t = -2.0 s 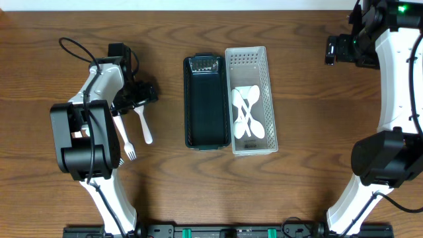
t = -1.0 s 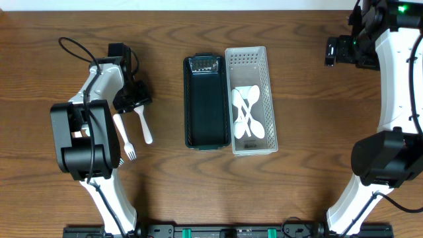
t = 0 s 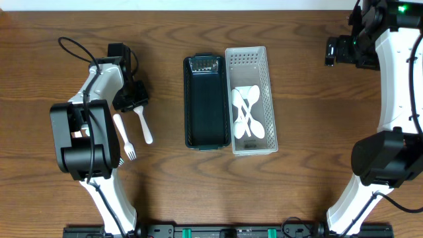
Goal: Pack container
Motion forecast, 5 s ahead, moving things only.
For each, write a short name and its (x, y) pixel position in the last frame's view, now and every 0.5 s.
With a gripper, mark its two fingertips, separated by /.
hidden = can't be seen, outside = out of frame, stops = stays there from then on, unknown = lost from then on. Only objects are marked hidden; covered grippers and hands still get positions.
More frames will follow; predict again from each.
white plastic spoon: (143, 121) (143, 125) (153, 103) (178, 106) (203, 109) stops
robot's left gripper: (134, 108)/(143, 104) (135, 112)/(143, 109) (148, 79)/(158, 77) (202, 72)/(211, 73) (202, 89)/(211, 89) (195, 86)/(215, 90) (63, 72)/(106, 63) (39, 119)/(70, 103) (49, 123)/(79, 111) (61, 129)/(90, 119) (67, 127)/(87, 120)

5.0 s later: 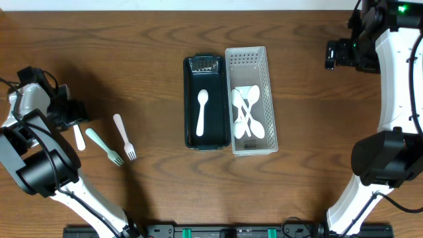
white plastic fork: (75, 126) (75, 126) (77, 126) (80, 128) (147, 65) (202, 88) (203, 100) (207, 101) stops
robot's left gripper: (67, 127)/(87, 120) (73, 126)/(82, 123) (76, 125)/(79, 124) (79, 125)/(81, 124) (144, 57)/(146, 57) (203, 81)/(205, 81) (199, 94)/(209, 95) (185, 77)/(203, 83) (78, 84)/(119, 80) (104, 129)/(134, 119) (116, 145)/(144, 135)

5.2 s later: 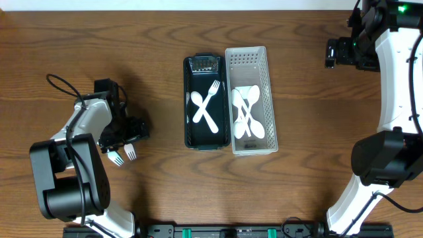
pale pink plastic fork: (125, 137) (125, 137) (125, 137) (125, 137) (126, 136) (128, 136) (128, 136) (128, 136) (128, 136) (126, 130) (175, 93)
robot's left gripper: (118, 147)/(145, 137) (118, 148)/(146, 138) (120, 148)/(146, 139) (127, 152)/(145, 145) (129, 151)/(143, 146) (130, 149)/(141, 144) (129, 148)/(140, 143) (129, 148)/(138, 144) (129, 148)/(136, 145) (128, 150)/(134, 147) (172, 88)/(179, 88)

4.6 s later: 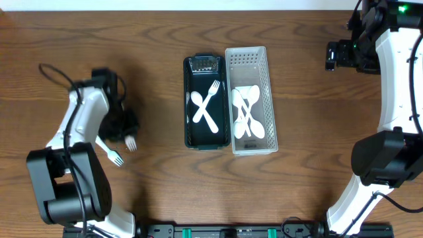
pale pink plastic fork: (125, 128) (187, 84) (201, 99) (210, 108) stops
robot's left gripper: (127, 138)/(133, 136) (189, 89)/(196, 90) (206, 114)/(212, 115) (194, 115)/(209, 120) (148, 86)/(175, 88) (72, 140)/(99, 117) (96, 165)/(119, 142) (103, 166)/(124, 144) (112, 161)/(123, 149) (113, 159)/(121, 151) (114, 156)/(119, 150)

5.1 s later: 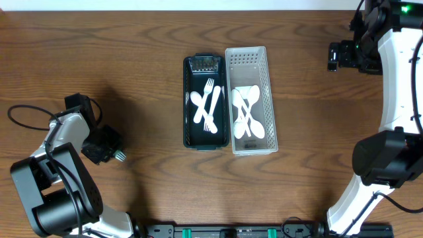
mint green plastic fork: (106, 145) (117, 128) (177, 95) (200, 98) (207, 105) (209, 108) stops
robot's left gripper: (114, 155)/(118, 150) (116, 132)/(121, 128) (183, 91)/(190, 91) (201, 110)/(207, 111) (195, 112)/(213, 114) (170, 64)/(205, 72) (81, 27)/(119, 19) (86, 61)/(121, 54) (93, 111)/(127, 103) (74, 116)/(114, 106) (79, 122)/(117, 112)
robot's right gripper: (330, 68)/(366, 72) (330, 67)/(366, 71) (330, 67)/(366, 71) (330, 68)/(366, 72) (330, 68)/(366, 72) (316, 43)/(351, 46) outside (313, 38)/(345, 40) (319, 83)/(353, 86) (319, 94)/(353, 97) (313, 116)/(346, 119)

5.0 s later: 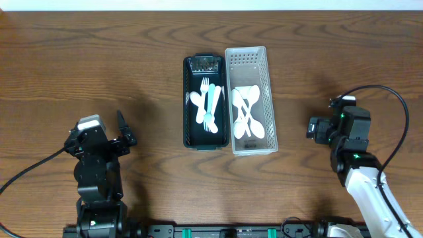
robot's left gripper: (79, 122)/(117, 112) (88, 135)/(124, 126) (94, 149)/(129, 141) (94, 149)/(129, 142) (94, 149)/(129, 142) (94, 149)/(129, 142) (94, 149)/(129, 142) (105, 143)/(143, 141) (118, 133)/(154, 137) stops
robot's right gripper: (313, 116)/(346, 119) (317, 129)/(353, 131) (317, 138)/(356, 137) (323, 129)/(365, 129) (308, 133)/(345, 131) stops

